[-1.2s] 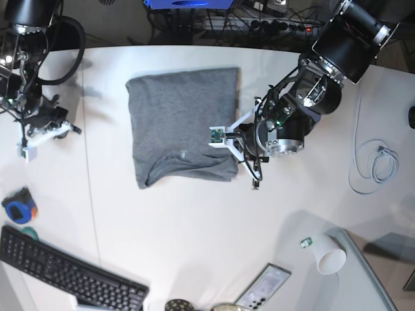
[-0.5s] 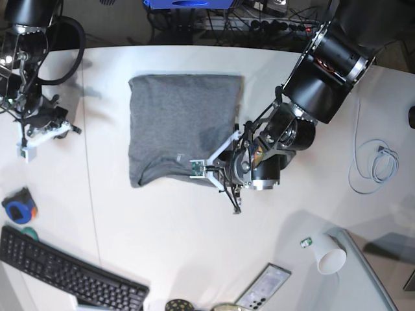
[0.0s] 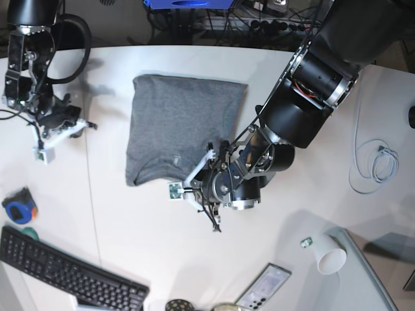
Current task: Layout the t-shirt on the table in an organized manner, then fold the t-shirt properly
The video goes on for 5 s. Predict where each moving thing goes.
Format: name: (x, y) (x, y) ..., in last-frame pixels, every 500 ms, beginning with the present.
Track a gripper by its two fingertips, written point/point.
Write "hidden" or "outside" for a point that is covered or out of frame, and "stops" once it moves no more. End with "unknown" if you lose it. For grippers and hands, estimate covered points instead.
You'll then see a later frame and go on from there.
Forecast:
grey t-shirt: (183, 131) (184, 133) (184, 133) (183, 132) (183, 130) (182, 129) (180, 129) (178, 128) (175, 127) (173, 127) (172, 126)
robot's left gripper: (196, 189)/(196, 189) (201, 208)/(201, 207) (244, 199)/(244, 199) (230, 183)/(230, 183) (220, 198)/(220, 198) (209, 211)/(209, 211) (247, 183)/(246, 182) (240, 125)/(240, 125) (237, 103)/(236, 103) (265, 122)/(265, 122) (324, 51)/(324, 51)
robot's right gripper: (78, 138)/(78, 137) (101, 150)/(101, 150) (108, 145)/(108, 145) (184, 130)/(184, 131) (171, 110)/(171, 110) (171, 107)/(171, 107) (144, 134)/(143, 134) (117, 131)/(117, 131) (89, 135)/(89, 135) (82, 126)/(82, 126) (67, 53)/(67, 53)

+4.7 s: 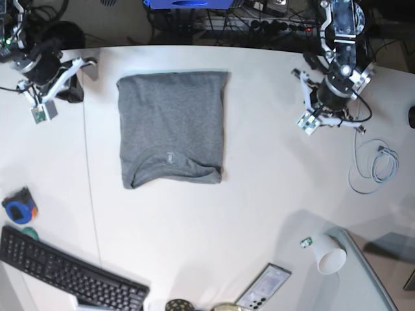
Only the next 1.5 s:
robot's left gripper: (313, 121)/(313, 121) (319, 16)/(318, 16) outside (263, 3)/(263, 3)
robot's right gripper: (80, 103)/(79, 103) (94, 19)/(93, 19) outside (125, 3)/(125, 3)

